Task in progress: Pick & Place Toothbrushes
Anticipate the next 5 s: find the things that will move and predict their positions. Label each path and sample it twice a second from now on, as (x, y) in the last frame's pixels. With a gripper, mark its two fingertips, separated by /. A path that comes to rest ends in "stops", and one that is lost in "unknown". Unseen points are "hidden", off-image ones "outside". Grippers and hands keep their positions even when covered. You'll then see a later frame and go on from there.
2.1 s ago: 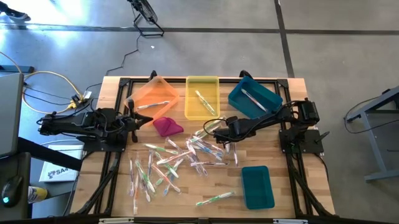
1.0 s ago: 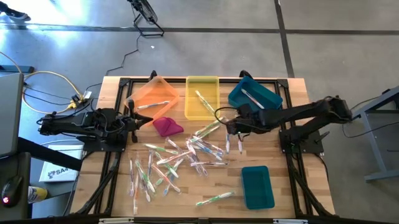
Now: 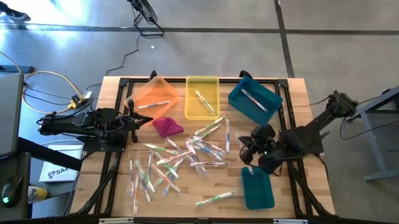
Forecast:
wrapped white and purple toothbrush: (245, 155) (246, 168) (251, 176) (255, 185) stops
robot's right gripper: (240, 138)/(240, 138) (242, 152)/(242, 152) (244, 161)/(244, 161) (248, 172)/(248, 172) (249, 174)/(249, 174) (249, 176)/(251, 172) (249, 170)/(251, 166) (242, 161)/(243, 159) (224, 164)/(224, 164) (218, 173)/(218, 173) (219, 175)/(218, 175)

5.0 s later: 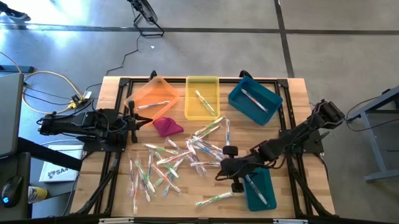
robot's right gripper: (219, 175)/(219, 175) (217, 176)/(217, 176) (220, 187)/(220, 186) (220, 189)/(220, 188) (221, 194)/(220, 187) (221, 194)/(220, 188) (221, 198)/(220, 192) (220, 198)/(219, 192) (224, 199)/(222, 193) stops

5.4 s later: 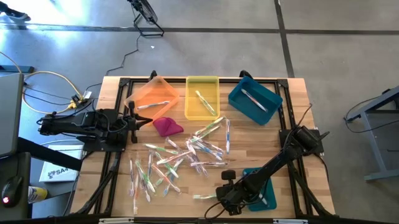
wrapped green toothbrush: (213, 197) (208, 184) (204, 171) (201, 145) (201, 111) (201, 88) (198, 91) (202, 97) (204, 99) (204, 100) (201, 106)
robot's left gripper: (153, 120)/(153, 120) (153, 120)/(153, 120) (153, 121)/(153, 121) (153, 120)/(153, 120) (154, 113)/(154, 113) (152, 107)/(152, 108) (151, 104)/(151, 104) (155, 106)/(155, 106) (158, 108)/(158, 109) stops
robot's right gripper: (224, 196)/(223, 196) (223, 195)/(223, 194) (215, 180)/(215, 179) (208, 148)/(208, 147) (205, 115)/(205, 115) (207, 93)/(208, 93) (201, 98)/(201, 98) (205, 105)/(205, 105) (207, 105)/(207, 105) stops

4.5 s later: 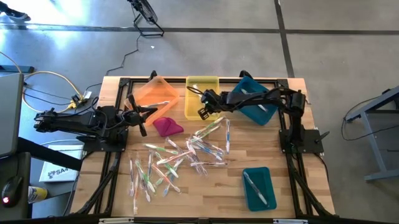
robot's right gripper: (208, 106)/(208, 106) (206, 107)/(209, 105) (201, 106)/(203, 105) (197, 109)/(198, 108) (198, 104)/(198, 104) (196, 107)/(196, 107) (215, 103)/(215, 103) (236, 126)/(236, 126) (234, 131)/(234, 131) (231, 136)/(235, 134) (229, 142)/(235, 140)

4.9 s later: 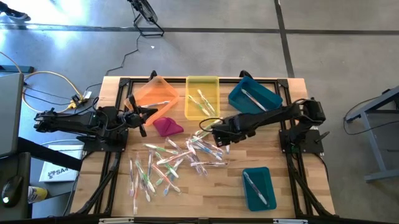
wrapped blue toothbrush: (228, 136) (228, 136) (226, 135) (228, 136) (228, 137) (230, 134) (232, 122) (226, 112) (215, 107) (203, 101) (200, 103)
robot's left gripper: (158, 109)/(158, 109) (158, 109)/(158, 109) (158, 109)/(158, 109) (158, 109)/(158, 109) (158, 109)/(158, 109) (158, 109)/(158, 109) (158, 107)/(158, 107) (153, 97)/(156, 102) (151, 92)/(155, 101) (162, 98)/(165, 107) (178, 94)/(178, 103)
robot's right gripper: (228, 140)/(235, 138) (225, 144)/(231, 142) (224, 143)/(230, 141) (227, 143)/(229, 142) (230, 143)/(230, 143) (234, 139)/(234, 139) (235, 126)/(235, 126) (227, 112)/(227, 112) (214, 104)/(214, 104) (209, 105)/(209, 105) (204, 106)/(204, 106)

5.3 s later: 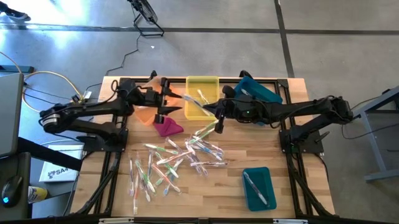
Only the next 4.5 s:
wrapped blue toothbrush: (198, 105) (197, 105) (197, 105) (197, 106) (197, 106) (197, 106) (184, 93) (165, 86) (154, 92) (153, 100)
robot's left gripper: (184, 97)/(183, 106) (194, 96)/(192, 106) (196, 99)/(194, 107) (195, 103)/(195, 104) (195, 104)/(195, 105) (194, 102)/(194, 102) (182, 85)/(182, 86) (163, 78)/(163, 79) (157, 87)/(157, 87) (156, 96)/(156, 96)
robot's right gripper: (204, 106)/(204, 106) (203, 107)/(203, 107) (204, 108)/(204, 108) (204, 108)/(204, 108) (204, 107)/(204, 106) (210, 110)/(212, 103) (225, 118)/(227, 111) stops

